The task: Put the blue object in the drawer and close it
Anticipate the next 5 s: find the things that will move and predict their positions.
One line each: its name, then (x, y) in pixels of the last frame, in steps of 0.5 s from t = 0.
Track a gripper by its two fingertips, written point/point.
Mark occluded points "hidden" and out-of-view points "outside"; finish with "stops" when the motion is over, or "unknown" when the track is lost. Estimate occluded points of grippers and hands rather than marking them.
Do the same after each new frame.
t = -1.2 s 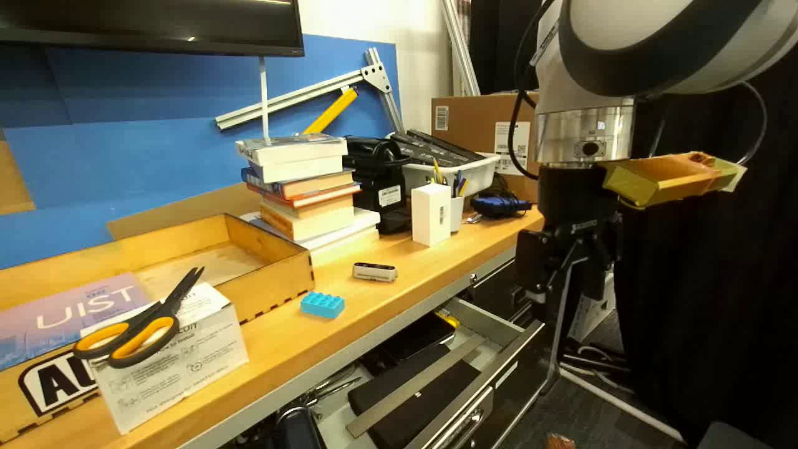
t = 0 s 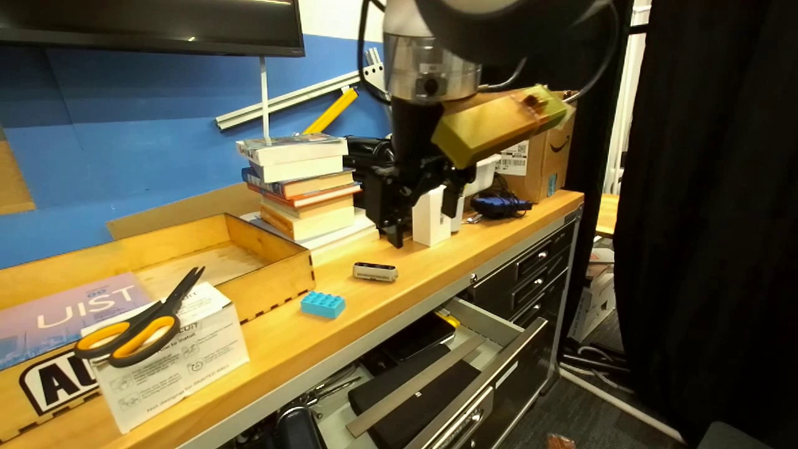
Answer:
blue toy brick: (323, 304) (323, 304) (323, 304) (327, 305) (369, 333) (427, 377) (427, 396) (425, 394) (425, 394) (410, 389) hidden
black metal drawer with silver handle: (414, 392) (414, 392) (414, 392) (414, 392) (414, 392) (414, 392) (414, 392) (414, 392) (414, 392) (400, 388) (378, 377)
gripper: (446, 214)/(398, 242) (381, 259)/(336, 293) (347, 294)/(305, 326) (332, 297)/(315, 310) (370, 313)/(353, 327) (429, 366)/(413, 385) (433, 367)/(402, 406) (492, 372)/(455, 425) (514, 403)/outside (501, 402)/outside (449, 369)/(405, 403)

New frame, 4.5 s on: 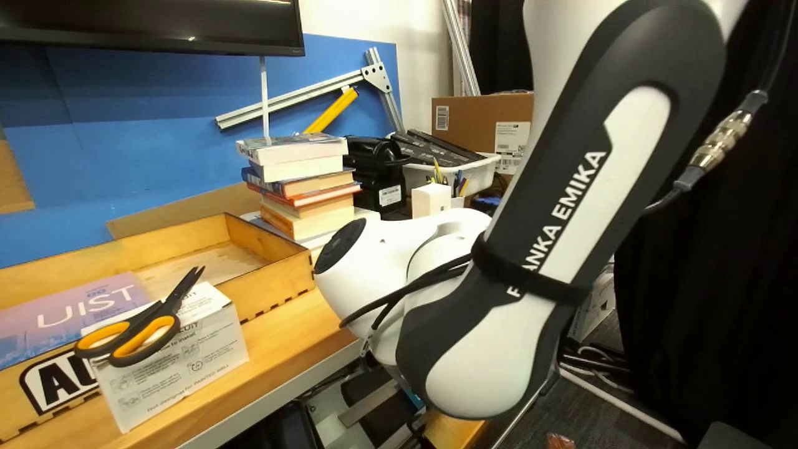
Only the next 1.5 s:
black metal drawer with silver handle: (399, 388) (377, 377) (369, 373) (369, 373)
gripper: (499, 401)/outside (445, 367)/(402, 400) (430, 359)/(385, 388) (443, 324)/(389, 355)

